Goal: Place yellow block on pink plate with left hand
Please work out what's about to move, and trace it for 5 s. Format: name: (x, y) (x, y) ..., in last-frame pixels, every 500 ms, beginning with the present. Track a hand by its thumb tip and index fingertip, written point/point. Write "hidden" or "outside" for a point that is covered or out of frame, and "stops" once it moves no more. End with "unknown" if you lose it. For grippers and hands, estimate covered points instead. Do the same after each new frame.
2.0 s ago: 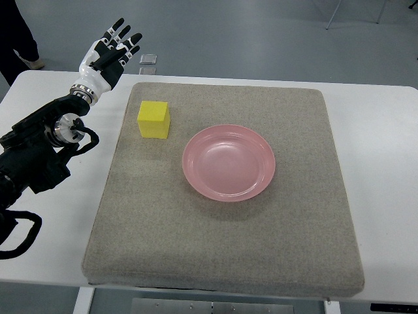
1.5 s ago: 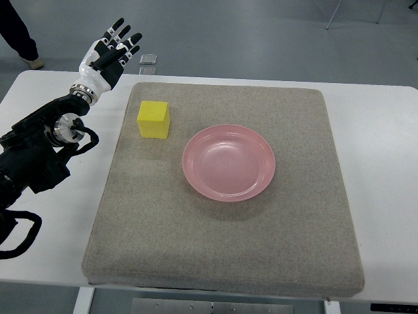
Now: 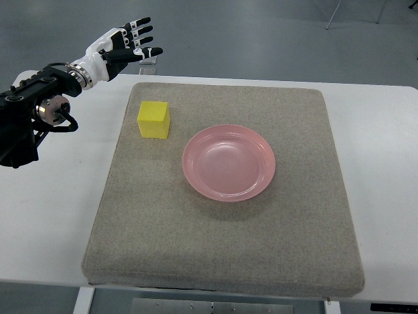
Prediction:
yellow block: (154, 120) (154, 120) (154, 120) (154, 120) (154, 120) (154, 120) (155, 120) (157, 121) (158, 119) (174, 111) (203, 118)
black and white robot hand: (161, 51)/(150, 20) (155, 83)/(161, 44) (150, 105)/(169, 65) (149, 117)/(173, 79) (147, 128)/(176, 93) (146, 138)/(174, 104) (146, 134)/(170, 105) (149, 129)/(167, 105) (152, 127)/(168, 103) (167, 120)/(184, 94) (195, 127)/(215, 100)

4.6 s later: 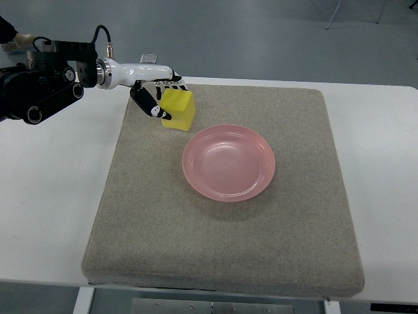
yellow block: (178, 109) (209, 120) (226, 141) (226, 151) (230, 152) (235, 152) stops
black and white robot hand: (170, 118)/(187, 92) (200, 129)/(221, 103) (216, 149)/(240, 124) (216, 159)/(240, 135) (216, 161)/(245, 134) (206, 157)/(247, 122) (179, 129)/(215, 92) (137, 92)/(158, 51) (115, 77)/(122, 32) (133, 50)/(117, 5) (149, 34)/(124, 1)

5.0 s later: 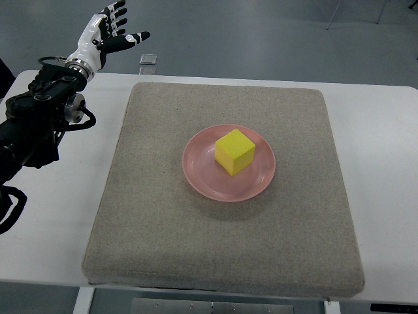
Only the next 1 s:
black and white robot hand: (149, 35)/(124, 1) (125, 14)/(101, 0) (129, 17)/(103, 5)

